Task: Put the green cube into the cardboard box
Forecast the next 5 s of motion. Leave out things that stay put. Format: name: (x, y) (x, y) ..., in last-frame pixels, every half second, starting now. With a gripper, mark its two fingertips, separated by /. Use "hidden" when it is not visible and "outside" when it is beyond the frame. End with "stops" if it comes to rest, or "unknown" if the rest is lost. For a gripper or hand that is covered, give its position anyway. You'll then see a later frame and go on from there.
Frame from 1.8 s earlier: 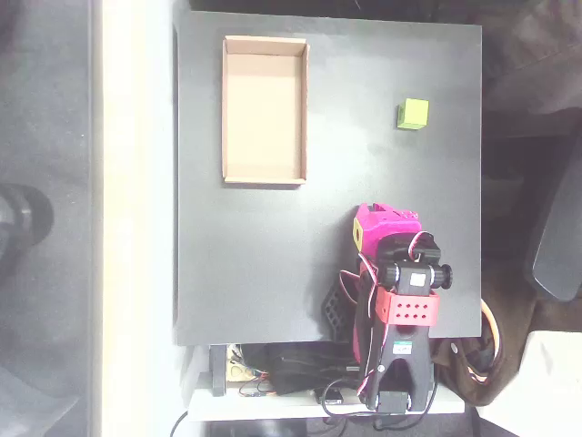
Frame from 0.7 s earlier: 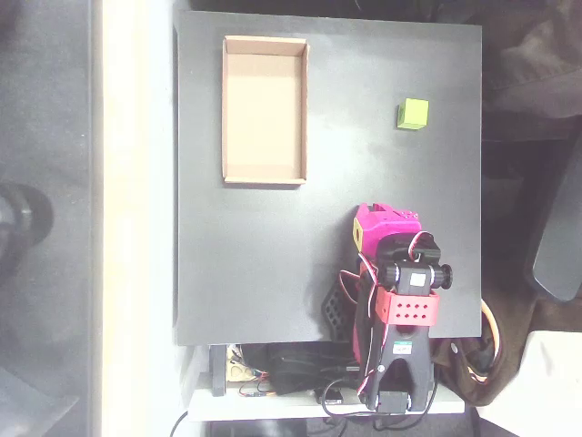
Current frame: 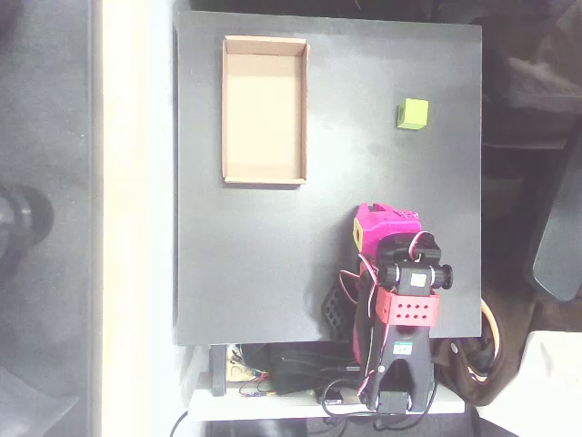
gripper: (367, 207)/(370, 207) (389, 180)/(392, 180) (416, 122)/(420, 122) (437, 87)/(441, 88) (424, 93)/(457, 99) (420, 77)/(463, 85) (402, 98)/(442, 105) (392, 114)/(430, 120) (391, 116)/(429, 122) (390, 117)/(427, 123) (392, 117)/(408, 120)

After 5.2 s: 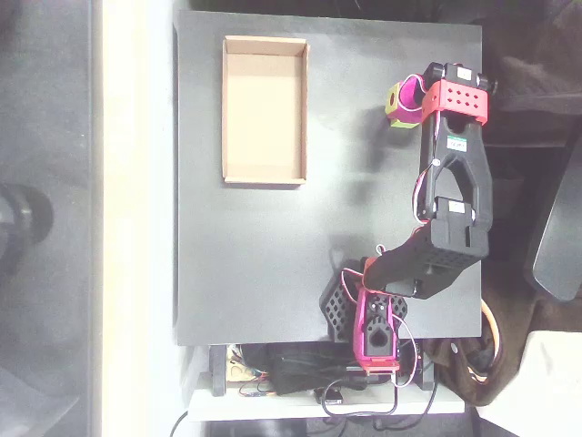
green cube: (406, 113) hidden hidden hidden (276, 78) hidden hidden hidden hidden hidden (265, 113)
gripper: (393, 116)/(409, 119) (418, 77)/(437, 80) (395, 47)/(419, 46) (307, 61)/(330, 51) (263, 90)/(282, 80) (259, 125)/(274, 115) (256, 128)/(271, 118) (256, 128)/(270, 118) (256, 128)/(282, 110) (248, 97)/(278, 77) (335, 37)/(380, 24)

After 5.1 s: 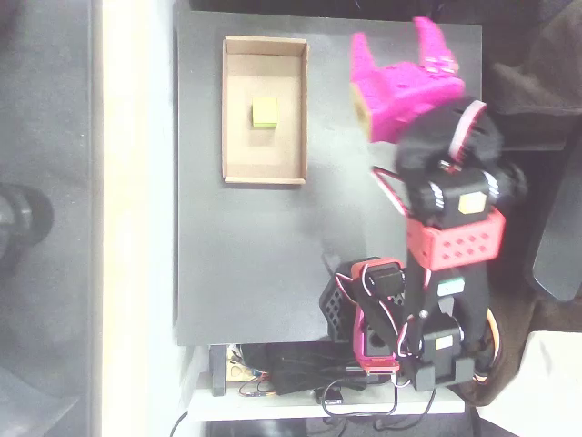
gripper: (364, 31)/(411, 21) (423, 52)/(458, 53) (402, 115)/(405, 115) (385, 157)/(387, 157) (370, 179)/(372, 179) (365, 190)/(367, 190) (363, 204)/(365, 203) (363, 206)/(363, 206) (363, 206)/(363, 206) (363, 206)/(363, 206) (365, 197)/(365, 197)

